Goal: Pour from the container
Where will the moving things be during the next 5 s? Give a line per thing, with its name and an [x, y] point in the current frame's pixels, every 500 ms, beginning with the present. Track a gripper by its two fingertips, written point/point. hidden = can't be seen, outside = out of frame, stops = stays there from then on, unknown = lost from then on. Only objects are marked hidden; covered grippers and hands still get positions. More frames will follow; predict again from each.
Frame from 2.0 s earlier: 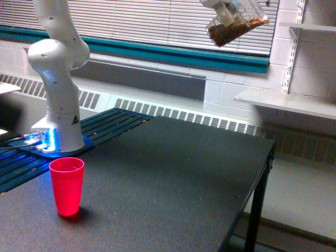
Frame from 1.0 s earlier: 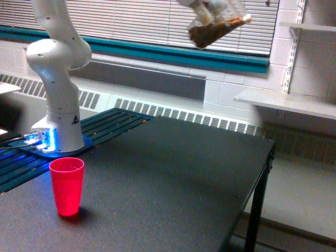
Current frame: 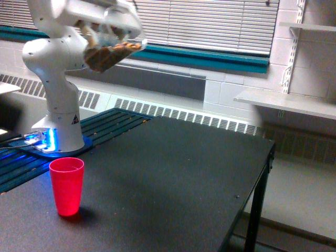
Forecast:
clear plastic jar: [115, 39] [80, 52] [56, 65] [46, 74] [40, 81] [37, 89] [37, 96] [37, 102] [36, 108] [36, 110] [35, 112]
brown almonds: [108, 56] [74, 66] [51, 78] [43, 86] [38, 91] [35, 99] [35, 105] [36, 111] [35, 116] [35, 119] [34, 120]
gripper: [109, 50]/[112, 51] [75, 61]/[78, 61] [52, 70]/[56, 71] [44, 81]/[47, 81] [35, 86]/[39, 86] [32, 92]/[35, 93] [30, 98]/[33, 99] [33, 104]/[36, 105] [32, 108]/[35, 109] [32, 111]/[35, 112] [32, 112]/[35, 113]

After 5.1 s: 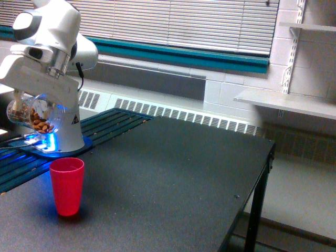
clear plastic jar: [35, 112] [35, 113] [37, 114] [39, 117] [39, 119] [39, 119] [38, 120] stops
brown almonds: [34, 121] [34, 122] [37, 122] [39, 124] [38, 125] [38, 125] [37, 125] [36, 126] [35, 126] stops
gripper: [32, 113]/[35, 114] [30, 114]/[33, 115] [33, 114]/[36, 115] [36, 116]/[39, 118] [36, 117]/[39, 118] [37, 117]/[40, 119] [36, 118]/[38, 119] stops

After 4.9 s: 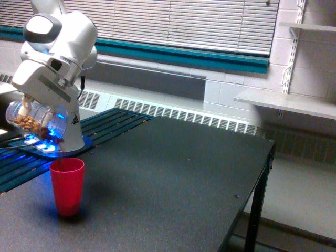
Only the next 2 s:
brown almonds: [35, 128] [42, 144] [64, 200] [68, 204] [68, 204]

